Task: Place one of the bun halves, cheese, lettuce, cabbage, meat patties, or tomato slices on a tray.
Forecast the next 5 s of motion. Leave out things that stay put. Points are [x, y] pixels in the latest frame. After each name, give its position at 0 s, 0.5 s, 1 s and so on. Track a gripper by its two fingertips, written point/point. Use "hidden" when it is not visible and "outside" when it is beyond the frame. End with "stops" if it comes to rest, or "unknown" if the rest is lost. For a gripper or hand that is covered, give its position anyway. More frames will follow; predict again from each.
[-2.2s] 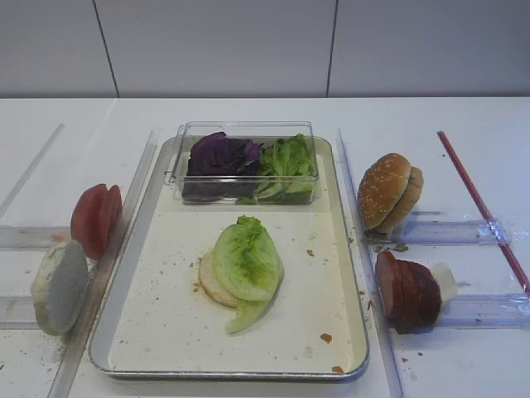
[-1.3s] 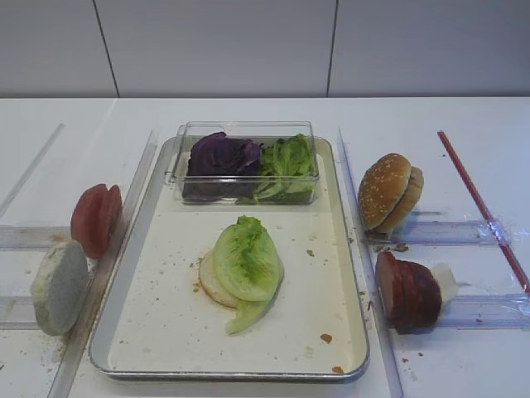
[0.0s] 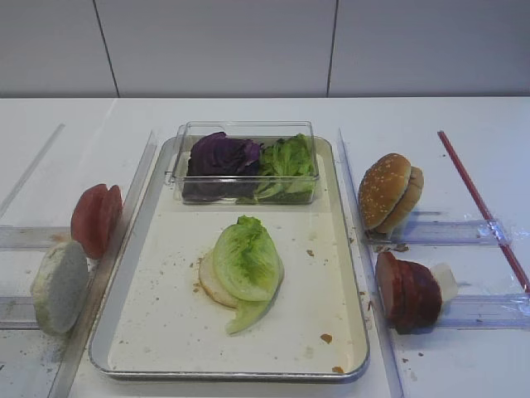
red tomato slice: [108, 219] [108, 219] [108, 219] [108, 219] [108, 219] [108, 219] [108, 219] [108, 219] [108, 217] [105, 201] [126, 182]
robot's left gripper: outside outside [44, 151]/[89, 153] [90, 165]/[125, 165] [106, 186]/[138, 187] [106, 200]/[137, 202] [107, 207]/[131, 209] [113, 207]/[115, 207] [110, 201]/[112, 201] [109, 190]/[110, 190] [108, 155]/[109, 155]

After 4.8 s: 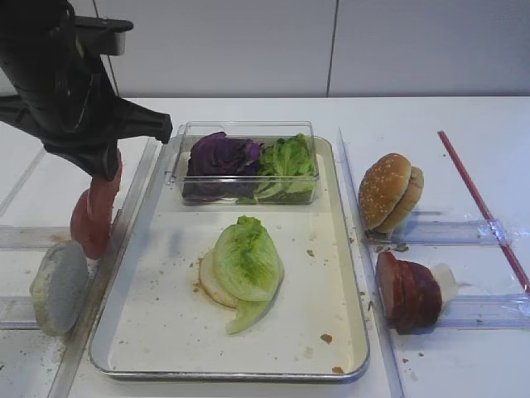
red tomato slice: [104, 186] [160, 176] [209, 174] [237, 197] [250, 227] [250, 243] [248, 248] [247, 253] [244, 258] [237, 259] [235, 258]
robot's left gripper: [106, 170]/[107, 170] [129, 146]/[130, 146] [219, 160]/[219, 160] [236, 183]/[236, 182] [244, 216]/[244, 216] [243, 230]/[244, 229] [239, 234]/[239, 234] [238, 249]/[239, 249] [227, 252]/[240, 236] [222, 257]/[241, 230] [217, 252]/[237, 226]

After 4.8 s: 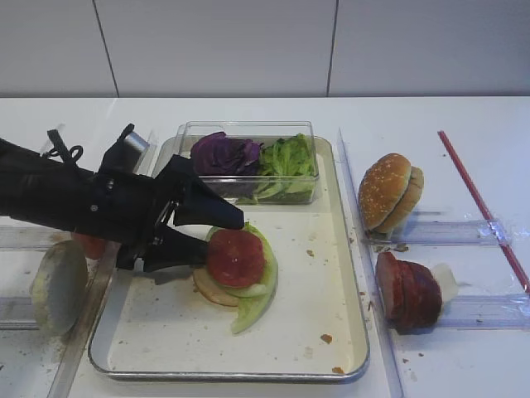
robot's left gripper: [217, 252]/[238, 226] [216, 252]/[237, 226] [202, 237]/[226, 216] [205, 214]/[230, 194] [173, 185]/[203, 174] [81, 151]/[119, 152] [4, 141]/[48, 149] outside outside outside outside

